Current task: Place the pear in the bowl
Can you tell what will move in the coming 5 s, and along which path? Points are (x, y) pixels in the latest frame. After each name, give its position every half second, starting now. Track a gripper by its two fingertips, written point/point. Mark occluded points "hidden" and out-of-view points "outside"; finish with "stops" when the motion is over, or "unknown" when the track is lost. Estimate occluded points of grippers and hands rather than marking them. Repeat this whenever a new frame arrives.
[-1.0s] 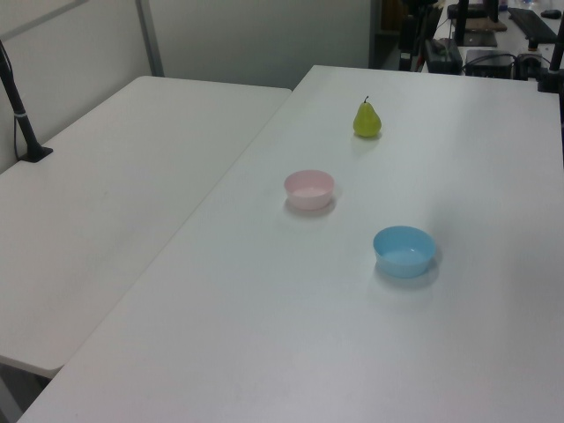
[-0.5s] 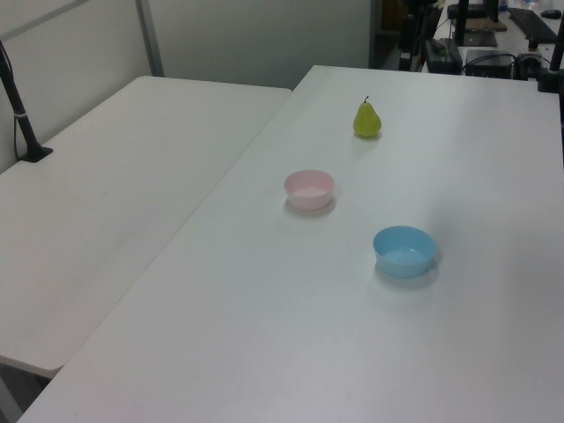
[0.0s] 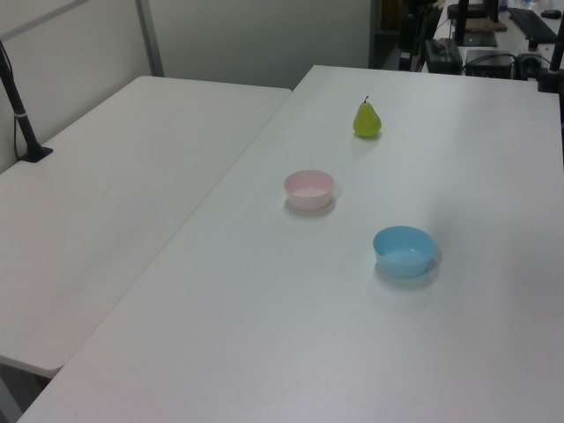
green pear: (367, 121) (367, 121) (367, 121) (367, 121) (367, 121) (366, 121) (365, 116) (366, 102) (362, 86) (349, 91) (327, 127)
gripper: (412, 55)/(404, 70) (407, 41)/(402, 55) (394, 50)/(393, 65) (375, 77)/(370, 95) (371, 102)/(366, 120) (368, 113)/(364, 125) (367, 113)/(363, 124) (370, 93)/(365, 104) (365, 75)/(360, 86) (351, 81)/(346, 92) (330, 112)/(325, 124)

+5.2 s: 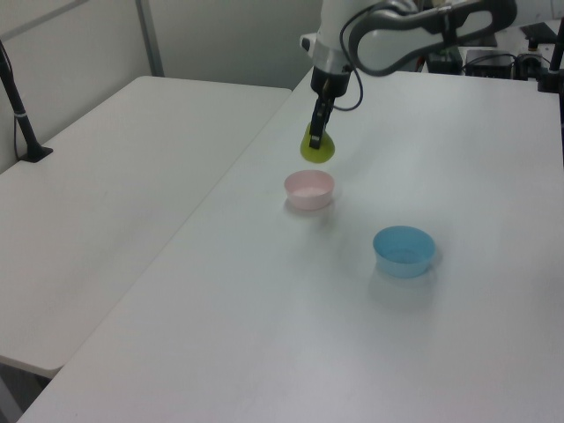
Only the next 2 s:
green pear: (317, 144) (309, 166) (309, 179) stops
gripper: (319, 134)/(314, 147) (310, 157)/(306, 170) (310, 171)/(306, 185) (311, 159)/(303, 181) (346, 89)/(336, 107)

